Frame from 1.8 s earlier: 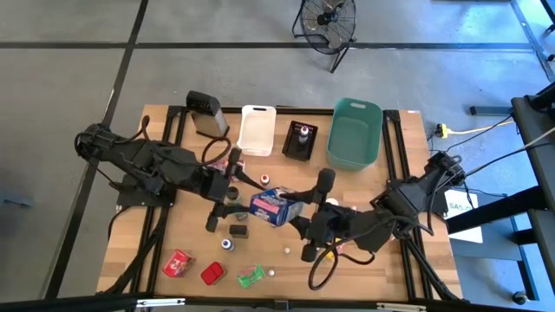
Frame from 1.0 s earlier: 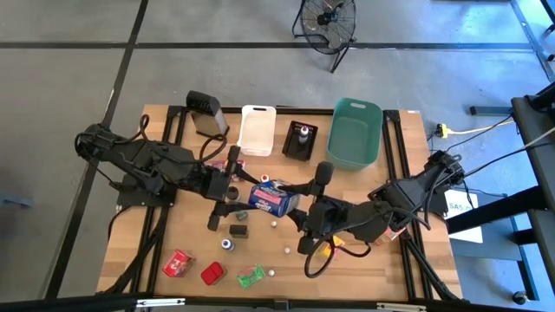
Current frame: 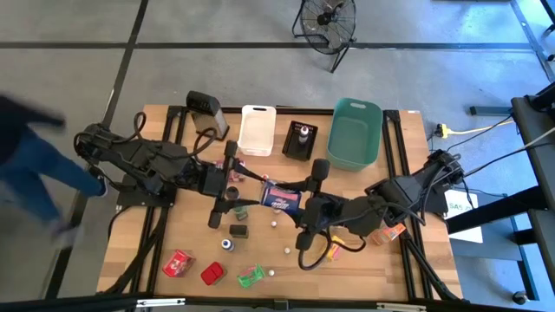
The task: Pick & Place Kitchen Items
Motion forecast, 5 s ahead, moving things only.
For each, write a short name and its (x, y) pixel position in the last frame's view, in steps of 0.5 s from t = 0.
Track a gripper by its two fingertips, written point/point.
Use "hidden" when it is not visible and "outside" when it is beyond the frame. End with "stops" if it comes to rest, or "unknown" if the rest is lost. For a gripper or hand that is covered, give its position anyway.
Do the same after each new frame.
blue cereal box: (281, 198) (280, 198) (279, 199) (277, 201) (274, 201) (275, 200) (275, 194) (275, 191) (275, 188) (276, 186) (302, 163)
robot's left gripper: (267, 180)/(263, 201) (268, 185)/(263, 205) (275, 183)/(269, 209) (274, 179)/(269, 204) (274, 180)/(269, 203) (273, 185)/(270, 198) (272, 181)/(270, 195) (267, 176)/(266, 189) (270, 175)/(269, 187) (270, 177)/(268, 190) (263, 171)/(261, 188)
robot's right gripper: (272, 200)/(275, 184) (271, 203)/(274, 187) (271, 202)/(274, 187) (270, 205)/(272, 190) (268, 207)/(269, 191) (268, 206)/(270, 189) (279, 206)/(287, 183) (278, 201)/(283, 179) (273, 195)/(276, 176) (273, 192)/(275, 181) (292, 180)/(295, 171)

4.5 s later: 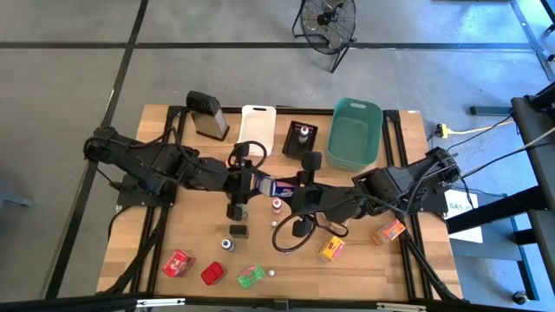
blue cereal box: (276, 186) (302, 163) (329, 140) (350, 121) (349, 117) (349, 113) (347, 116) stops
robot's left gripper: (270, 177)/(268, 190) (263, 171)/(261, 188) (241, 152)/(243, 167) (231, 136)/(235, 151) stops
robot's right gripper: (273, 192)/(275, 181) (292, 180)/(295, 171) (324, 143)/(331, 137) (354, 99)/(362, 96) (352, 94)/(359, 92) (348, 104)/(355, 104) (346, 109)/(353, 109) (347, 110)/(353, 110) (345, 112)/(352, 112) (342, 112)/(351, 112) (336, 114)/(348, 114)

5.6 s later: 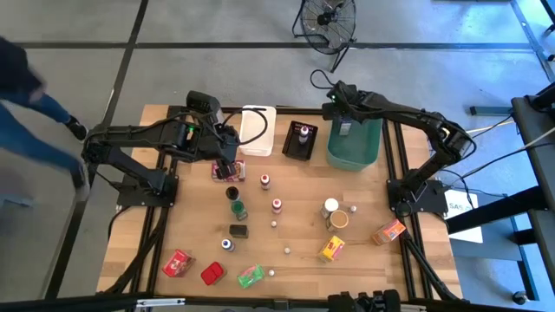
robot's left gripper: (230, 137)/(235, 151) (229, 144)/(234, 158) (229, 160)/(233, 174) (225, 182)/(225, 198) (222, 190)/(221, 206) (224, 185)/(222, 205) (232, 193)/(224, 211) (243, 207)/(231, 221) (240, 205)/(228, 220) (242, 197)/(230, 210) (244, 200)/(232, 212)
robot's right gripper: (338, 108)/(351, 106) (338, 108)/(351, 102) (326, 136)/(336, 126) (320, 186)/(325, 170) (316, 205)/(319, 188) (315, 204)/(319, 187) (311, 205)/(313, 189) (312, 213)/(312, 195) (314, 222)/(312, 205) (308, 225)/(306, 207) (308, 225)/(307, 208)

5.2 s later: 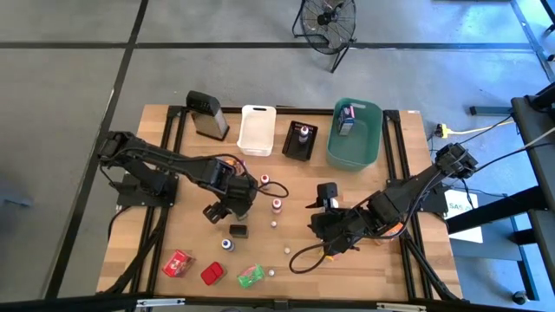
green-capped spice jar: (238, 210) (238, 210) (238, 210) hidden hidden hidden hidden (255, 135) (257, 116) (254, 117) (251, 117)
robot's left gripper: (244, 200)/(232, 213) (245, 203)/(232, 215) (245, 205)/(233, 216) (246, 204)/(234, 215) (244, 206)/(235, 214) (248, 202)/(239, 210) (248, 181)/(241, 191) (254, 122)/(252, 134) (253, 110)/(254, 119) (251, 112)/(251, 121) (248, 110)/(248, 120)

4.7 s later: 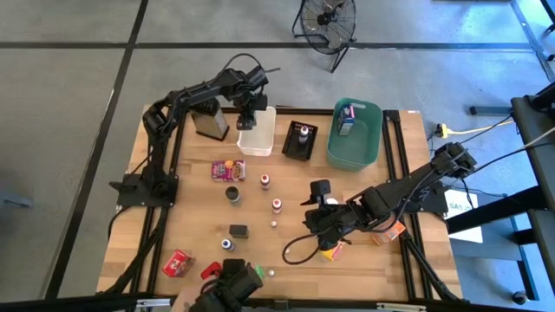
robot's left gripper: (250, 111)/(250, 121) (249, 111)/(248, 120) (249, 112)/(249, 121) (249, 114)/(249, 123) (249, 114)/(249, 124) (249, 114)/(250, 124) (249, 113)/(250, 124) (249, 113)/(250, 124) (247, 105)/(248, 118) (239, 121)/(243, 133) (228, 149)/(230, 162)
robot's right gripper: (303, 221)/(301, 204) (303, 221)/(301, 204) (303, 221)/(301, 204) (303, 221)/(301, 204) (303, 221)/(301, 204) (303, 221)/(301, 204) (303, 221)/(301, 204) (303, 221)/(301, 204) (303, 221)/(301, 204) (302, 226)/(298, 210) (294, 213)/(289, 197)

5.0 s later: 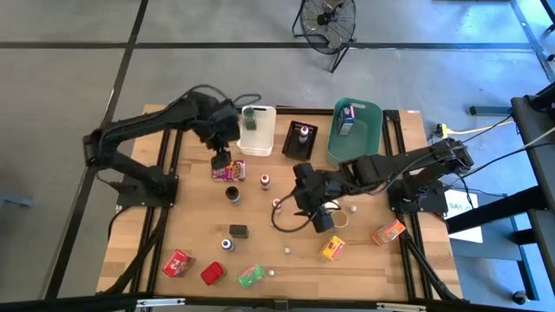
robot's left gripper: (228, 149)/(230, 162) (241, 162)/(242, 177) (256, 168)/(252, 184) (269, 195)/(264, 210) (273, 206)/(269, 221) (271, 198)/(269, 214) (275, 198)/(274, 213) (277, 197)/(276, 212) (277, 198)/(277, 210) stops
robot's right gripper: (294, 213)/(289, 197) (288, 214)/(282, 198) (291, 223)/(286, 206) (296, 222)/(292, 205) (297, 228)/(294, 211) (298, 228)/(294, 211) (298, 228)/(294, 211) (298, 228)/(295, 211) (298, 228)/(295, 211) (298, 227)/(294, 210) (297, 233)/(294, 216)

